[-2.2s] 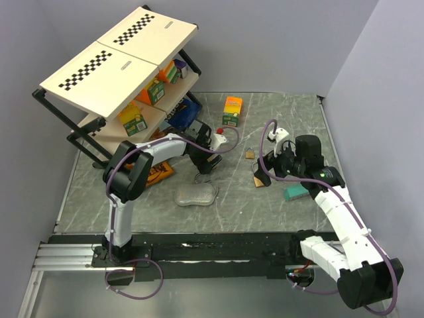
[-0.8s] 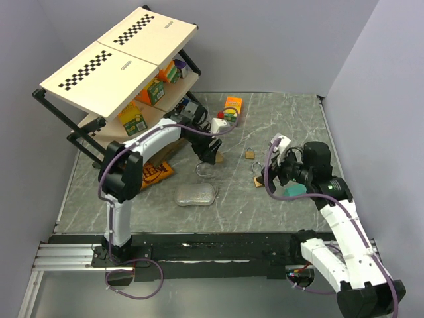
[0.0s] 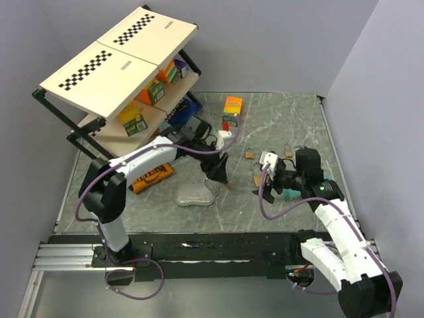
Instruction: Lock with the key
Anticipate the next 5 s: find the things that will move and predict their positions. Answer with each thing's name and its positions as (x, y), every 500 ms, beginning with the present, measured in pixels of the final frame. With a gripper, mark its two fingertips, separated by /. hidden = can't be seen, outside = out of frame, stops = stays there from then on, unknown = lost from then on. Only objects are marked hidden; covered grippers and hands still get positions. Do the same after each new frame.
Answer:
large brass padlock: (219, 184) (227, 190) (231, 189) (234, 188) (235, 187) (237, 188) (236, 189) (236, 187) (237, 182) (237, 183) (236, 185)
robot's left gripper: (223, 173)/(227, 182) (228, 180)/(234, 190) (233, 182)/(239, 190) (238, 178)/(243, 184) (236, 164)/(240, 170) (221, 173)/(221, 186) (231, 191)/(231, 193) (228, 187)/(228, 188) (230, 186)/(230, 187) (230, 184)/(229, 190) (220, 175)/(219, 186)
robot's right gripper: (253, 191)/(260, 169) (254, 197)/(263, 175) (243, 200)/(251, 178) (236, 195)/(240, 182) (243, 191)/(245, 188) (245, 192)/(246, 188) (243, 193)/(244, 189) (243, 202)/(245, 181) (240, 194)/(241, 179) (238, 191)/(239, 187) (239, 194)/(239, 190)

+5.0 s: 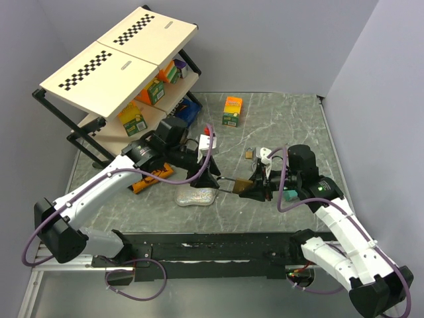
large brass padlock: (236, 185) (235, 185) (235, 186) (233, 187) (231, 188) (229, 187) (227, 178) (225, 182) (225, 185) (221, 182) (217, 179)
robot's left gripper: (220, 175)/(219, 186) (222, 186)/(221, 191) (222, 188)/(221, 189) (222, 192)/(222, 193) (223, 193)/(223, 193) (222, 193)/(222, 193) (218, 183)/(217, 183) (213, 186)/(213, 187) (214, 188)/(214, 189) (214, 188)/(214, 189) (207, 184)/(207, 184)
robot's right gripper: (239, 194)/(239, 190) (238, 193)/(238, 189) (237, 194)/(238, 190) (236, 196)/(237, 192) (232, 197)/(232, 193) (231, 198)/(231, 194) (242, 186)/(243, 172) (244, 187)/(245, 178) (241, 189)/(241, 183) (242, 189)/(242, 189) (253, 187)/(253, 187)

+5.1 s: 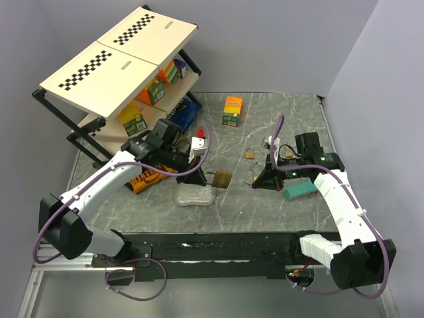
large brass padlock: (217, 178) (215, 177) (213, 176) (211, 174) (211, 173) (215, 177) (221, 182) (226, 173) (233, 151) (234, 141) (233, 141)
small silver key: (248, 184) (243, 178) (239, 179) (236, 179) (237, 181) (237, 182) hidden (237, 182) stops
robot's left gripper: (206, 183)/(206, 184) (205, 182)/(205, 183) (203, 180)/(203, 181) (201, 179)/(201, 180) (200, 180)/(201, 181) (204, 181)/(204, 182) (212, 186)/(212, 186) (211, 164)/(213, 180) (206, 144)/(215, 141) (220, 148)/(230, 138) (227, 146)/(237, 133)
robot's right gripper: (253, 185)/(253, 185) (246, 179)/(246, 179) (239, 180)/(239, 180) (238, 179)/(238, 179) (233, 177)/(242, 176) (236, 177)/(242, 158) (231, 193)/(231, 180) (231, 183)/(231, 181) (238, 151)/(241, 149) (237, 147)/(240, 146) (233, 148)/(236, 147)

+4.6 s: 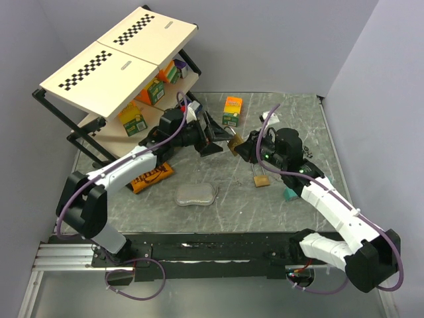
large brass padlock: (234, 141) (232, 141) (232, 141) (232, 142) (227, 151) (221, 167) (220, 172) (219, 177) stops
robot's left gripper: (222, 148)/(232, 137) (227, 145)/(237, 133) (228, 145)/(238, 133) (230, 144)/(238, 135) (222, 152)/(233, 144) (213, 168)/(227, 163) (213, 172)/(227, 169) (212, 178)/(226, 175) (212, 179)/(226, 176) (211, 179)/(229, 174) (211, 170)/(231, 167)
robot's right gripper: (235, 147)/(238, 146) (233, 147)/(236, 146) (233, 147)/(236, 145) (234, 147)/(237, 145) (229, 150)/(246, 142) (245, 154)/(265, 143) (250, 156)/(270, 146) (250, 159)/(270, 149) stops

